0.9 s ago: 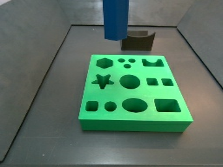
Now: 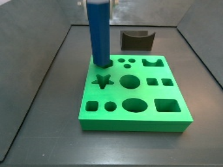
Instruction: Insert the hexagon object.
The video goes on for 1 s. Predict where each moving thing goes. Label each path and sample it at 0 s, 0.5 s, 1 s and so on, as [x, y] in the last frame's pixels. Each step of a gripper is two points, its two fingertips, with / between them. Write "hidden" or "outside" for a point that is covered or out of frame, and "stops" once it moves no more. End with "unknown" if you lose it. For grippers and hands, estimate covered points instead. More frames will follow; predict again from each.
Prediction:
blue hexagonal peg: [100, 33] [103, 37] [104, 48]
robot gripper: [87, 20]/[111, 19] [92, 27]/[114, 26] [94, 38]/[115, 38]

